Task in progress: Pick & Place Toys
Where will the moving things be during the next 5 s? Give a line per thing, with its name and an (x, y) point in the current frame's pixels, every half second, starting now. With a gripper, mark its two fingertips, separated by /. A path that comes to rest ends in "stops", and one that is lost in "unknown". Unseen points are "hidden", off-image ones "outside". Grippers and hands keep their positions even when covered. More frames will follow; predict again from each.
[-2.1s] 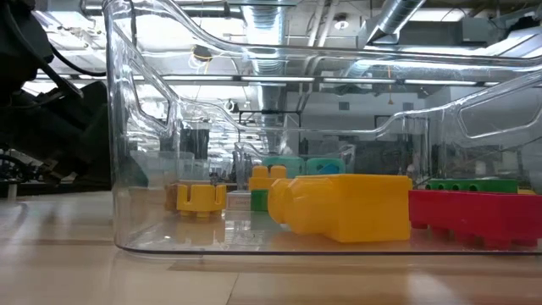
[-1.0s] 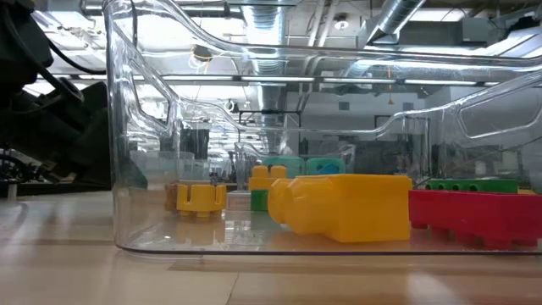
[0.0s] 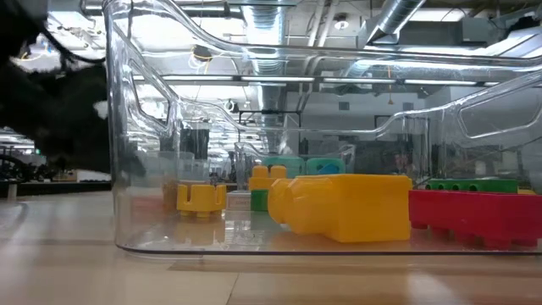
small pink and white toy: (147, 203) (147, 203) (138, 202) (121, 199) (105, 196) (108, 196) (110, 192) (138, 141) (163, 125) (180, 137) (185, 149)
robot's left gripper: (143, 173)/(143, 173) (153, 191)/(162, 183) (134, 188)/(132, 195) (142, 148)/(141, 141) (149, 180)/(151, 183) (143, 203)/(147, 212) (146, 199)/(150, 203) (166, 124)/(181, 117) (171, 120)/(192, 114) (169, 142)/(191, 137) (178, 146)/(200, 144)

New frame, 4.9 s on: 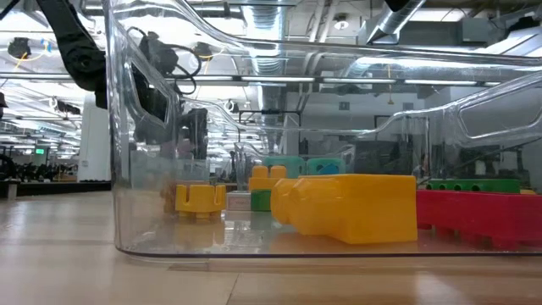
small pink and white toy: (185, 148) (185, 152) (185, 174) (185, 178) (185, 183) stops
brown cylindrical block: (176, 197) (176, 197) (176, 197) (176, 197) (176, 197) (176, 197) (176, 197) (174, 194) (173, 193) (175, 187) (177, 161)
robot's left gripper: (179, 144)/(202, 142) (172, 148)/(197, 146) (173, 140)/(201, 138) (216, 98)/(227, 79) (196, 128)/(173, 106) (166, 121)/(136, 108) (189, 168)/(163, 170) (205, 195)/(182, 206) (204, 204)/(196, 210) (203, 204)/(198, 208) (179, 171)/(177, 172)

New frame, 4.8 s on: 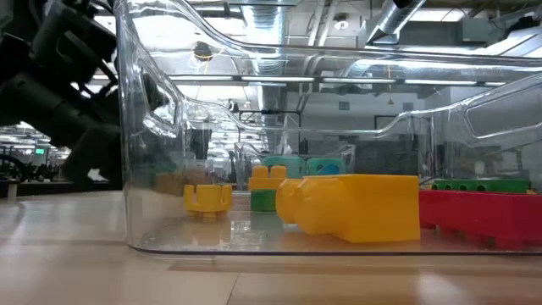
brown cylindrical block: (176, 184) (179, 128) (182, 72) (202, 47) (233, 42) (246, 72) (231, 152) (214, 201) (197, 205) (191, 207) (191, 207)
robot's left gripper: (192, 188)/(190, 192) (158, 165)/(154, 163) (177, 103)/(170, 95) (209, 28)/(202, 12) (260, 58)/(256, 45) (258, 67)/(253, 52) (261, 68)/(252, 45) stops
robot's right gripper: outside outside outside outside outside outside outside outside outside outside (391, 37)/(400, 43)

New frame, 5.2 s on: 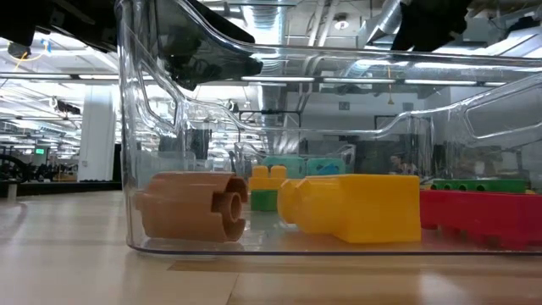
chunky yellow block: (425, 195) (425, 195) (425, 195) (425, 195) (425, 195) (426, 186) (433, 141) (440, 57) (438, 0) (423, 6) (414, 15)
robot's left gripper: (260, 66)/(253, 46) (259, 68)/(252, 47) (258, 68)/(249, 47) (259, 68)/(250, 47) (259, 68)/(250, 47) (258, 71)/(249, 50) (258, 71)/(249, 50) (257, 23)/outside (228, 26)/outside (207, 45)/(190, 15) (204, 48)/(186, 18)
robot's right gripper: (390, 58)/(407, 62) (420, 133)/(425, 135) (443, 170)/(441, 174) (459, 186)/(448, 190) (456, 199)/(446, 200) (458, 212)/(444, 208) (441, 183)/(434, 187) (437, 38)/(420, 73) outside outside/(387, 7) outside/(375, 31)

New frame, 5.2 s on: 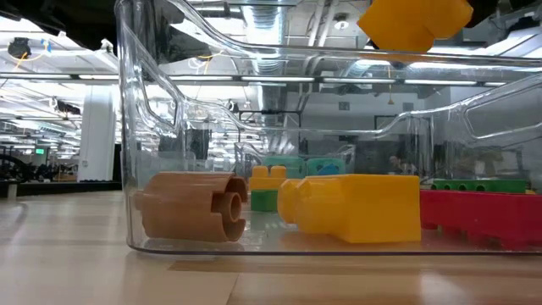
chunky yellow block: (413, 19) (417, 30) (414, 85) (411, 139) (410, 172) stops
chunky yellow block: (351, 208) (351, 208) (346, 208) (341, 208) stops
robot's left gripper: (204, 48)/(187, 18) (207, 54)/(197, 29) (207, 54)/(197, 30) (207, 57)/(196, 33) stops
robot's right gripper: outside/(379, 40) outside/(377, 47) outside/(377, 55) (365, 73)/(367, 97) (367, 140)/(382, 148) (372, 180)/(386, 182) (396, 187)/(406, 182) (385, 169)/(395, 168) (379, 187)/(394, 183) (386, 197)/(399, 193) (392, 198)/(400, 194)

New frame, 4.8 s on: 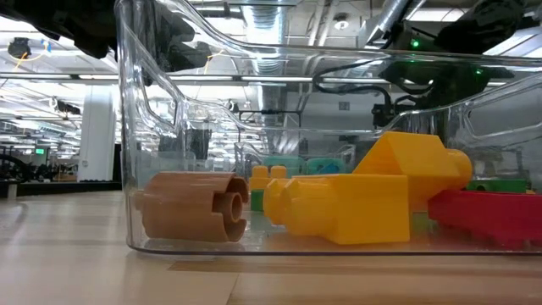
long blue block: hidden (383, 146) (379, 151) (373, 160) (369, 170) (371, 180) (373, 190) (373, 190) (373, 190) (381, 164) (405, 63)
robot's right gripper: (390, 198)/(398, 194) (387, 173)/(394, 171) (401, 96)/(402, 107) (399, 89)/(404, 103) (401, 94)/(404, 103) (389, 132)/(397, 134) (388, 160)/(396, 157) (385, 194)/(394, 183) (385, 184)/(391, 178) (388, 157)/(392, 156) (416, 55)/(408, 76)

